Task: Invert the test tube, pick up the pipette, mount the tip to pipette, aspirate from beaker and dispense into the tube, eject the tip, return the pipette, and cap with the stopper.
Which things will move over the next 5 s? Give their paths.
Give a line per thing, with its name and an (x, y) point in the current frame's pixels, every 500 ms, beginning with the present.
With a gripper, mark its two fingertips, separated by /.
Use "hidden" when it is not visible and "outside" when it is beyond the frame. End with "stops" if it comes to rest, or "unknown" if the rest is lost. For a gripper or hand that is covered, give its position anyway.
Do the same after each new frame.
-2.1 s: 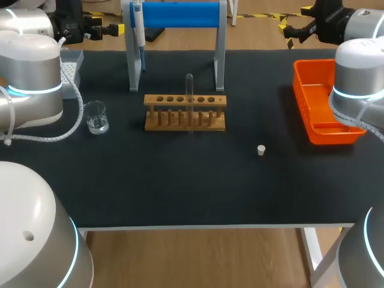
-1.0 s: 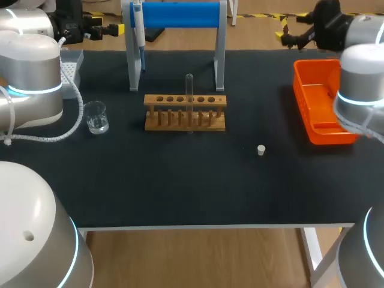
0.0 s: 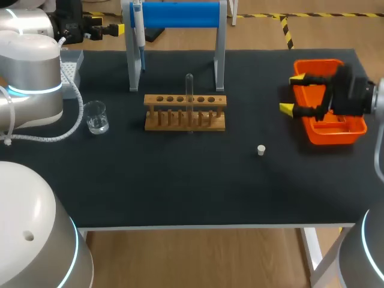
robot's left gripper: (103, 20)/(123, 26) (103, 20)/(123, 26) (117, 53)/(136, 67) (125, 86)/(143, 105) stops
robot's right gripper: (278, 105)/(287, 83) (274, 107)/(283, 85) (274, 107)/(283, 85) (274, 107)/(283, 85) (274, 107)/(283, 85) (274, 107)/(283, 85) (258, 102)/(263, 78) (231, 95)/(229, 72) (211, 93)/(206, 72) (200, 95)/(193, 74) (193, 96)/(186, 77)

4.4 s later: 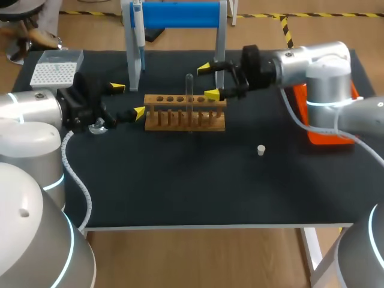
robot's right gripper: (202, 94)/(195, 74) (195, 96)/(188, 76) (189, 96)/(182, 76) (188, 96)/(181, 77) (186, 95)/(181, 78) (185, 94)/(181, 80) (184, 90)/(182, 84) (184, 89)/(183, 84) (186, 85)/(185, 81) (186, 85)/(185, 80) (186, 81)/(185, 76)

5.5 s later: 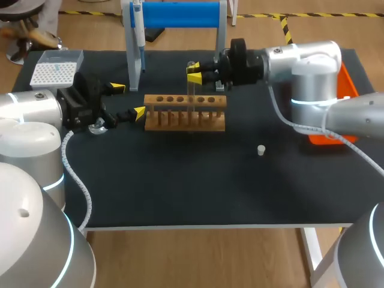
clear glass test tube: (191, 90) (191, 88) (191, 86) (193, 82) (199, 78) (203, 78) (209, 77) (206, 81) (207, 81) (211, 80) (211, 80)
robot's right gripper: (185, 77)/(184, 72) (185, 75)/(184, 70) (185, 72)/(184, 67) (186, 67)/(186, 62) (194, 61)/(194, 56) (194, 62)/(194, 57) (203, 52)/(203, 50) (200, 52)/(199, 54) (200, 50)/(199, 55) (200, 55)/(199, 60) (201, 54)/(201, 60)

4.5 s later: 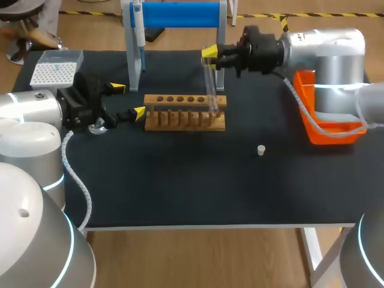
robot's left gripper: (125, 89)/(143, 107) (125, 89)/(143, 107) (125, 89)/(143, 107) (125, 89)/(143, 107) (137, 82)/(151, 106) (139, 75)/(151, 103) (148, 74)/(158, 107) (143, 73)/(153, 107) (153, 78)/(161, 109) (161, 83)/(166, 112) (192, 88)/(189, 116)

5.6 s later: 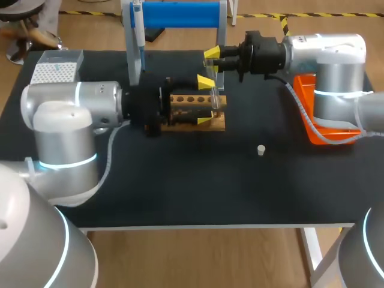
robot's left gripper: (216, 88)/(214, 115) (229, 85)/(224, 110) (228, 80)/(222, 106) (229, 83)/(224, 104) (229, 83)/(225, 104) (227, 91)/(226, 97) stops
robot's right gripper: (202, 56)/(202, 62) (202, 56)/(202, 62) (202, 56)/(202, 62) (202, 56)/(202, 62) (202, 56)/(202, 62) (202, 56)/(202, 62) (202, 52)/(201, 66) (206, 44)/(204, 70) (238, 53)/(238, 69) (247, 78)/(252, 80) (241, 94)/(249, 86)

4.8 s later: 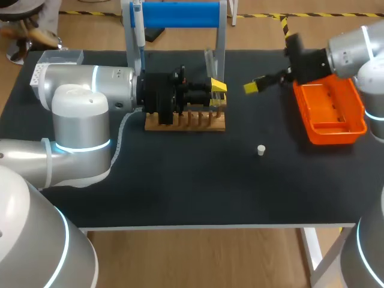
robot's left gripper: (227, 91)/(226, 97) (227, 91)/(226, 97) (227, 91)/(226, 97) (227, 91)/(226, 97) (227, 91)/(226, 97) (227, 91)/(226, 97) (227, 91)/(226, 97) (227, 91)/(226, 97) (227, 91)/(226, 97) (226, 78)/(225, 85) (226, 67)/(225, 75)
robot's right gripper: (243, 89)/(251, 85) (236, 104)/(245, 93) (229, 112)/(237, 96) (223, 115)/(230, 98) (221, 116)/(230, 99) (222, 118)/(231, 99) (219, 119)/(229, 100) stops

